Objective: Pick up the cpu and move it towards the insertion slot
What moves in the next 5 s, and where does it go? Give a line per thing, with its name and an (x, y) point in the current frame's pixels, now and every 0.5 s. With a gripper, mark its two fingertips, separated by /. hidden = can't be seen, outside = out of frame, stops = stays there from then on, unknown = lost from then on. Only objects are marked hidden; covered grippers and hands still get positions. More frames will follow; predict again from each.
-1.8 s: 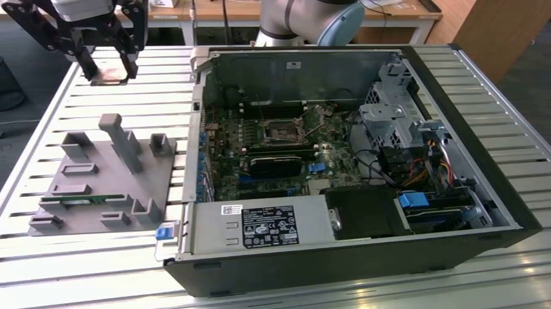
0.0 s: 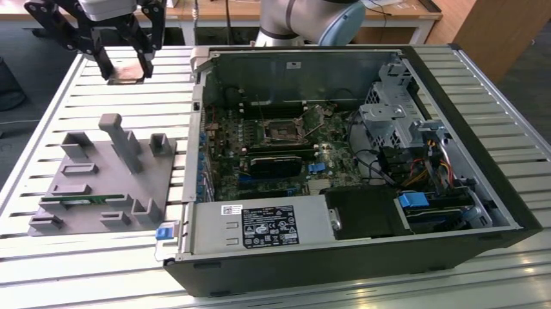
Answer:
square silver CPU: (127, 75) (131, 74) (136, 73) (140, 73) (143, 72) (148, 72) (152, 71) (156, 71) (160, 71) (164, 70) (168, 70)
gripper: (146, 72)/(111, 73) (151, 72)/(116, 72) (156, 72)/(121, 72) (159, 72)/(125, 72) (163, 72)/(128, 72) (167, 72)/(133, 72) (172, 71)/(137, 72) (176, 71)/(142, 72) (180, 71)/(146, 71) (183, 71)/(150, 71) (187, 71)/(153, 71)

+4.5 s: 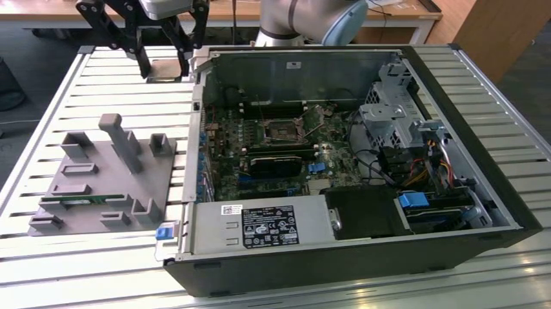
square silver CPU: (164, 70) (168, 70) (171, 70) (174, 70) (178, 70) (181, 70) (185, 70) (189, 69) (192, 69) (197, 68) (202, 67)
gripper: (183, 71)/(150, 71) (187, 71)/(153, 71) (190, 71)/(157, 71) (193, 71)/(160, 71) (196, 71)/(163, 71) (200, 70)/(166, 71) (204, 70)/(170, 71) (208, 70)/(174, 71) (211, 70)/(178, 70) (215, 70)/(182, 70) (219, 70)/(186, 70)

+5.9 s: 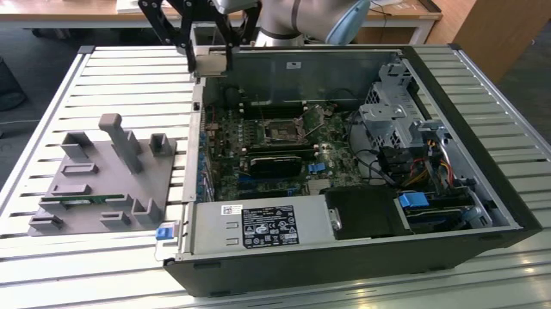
square silver CPU: (211, 65) (215, 62) (223, 59) (232, 55) (244, 52) (253, 50) (261, 48) (268, 46) (275, 45) (282, 43) (287, 42)
gripper: (228, 66)/(196, 66) (232, 63)/(200, 63) (239, 58)/(208, 59) (249, 55)/(219, 55) (260, 52)/(231, 52) (268, 50)/(239, 50) (275, 48)/(246, 48) (282, 47)/(254, 47) (289, 45)/(261, 45) (295, 43)/(269, 43) (301, 42)/(274, 42)

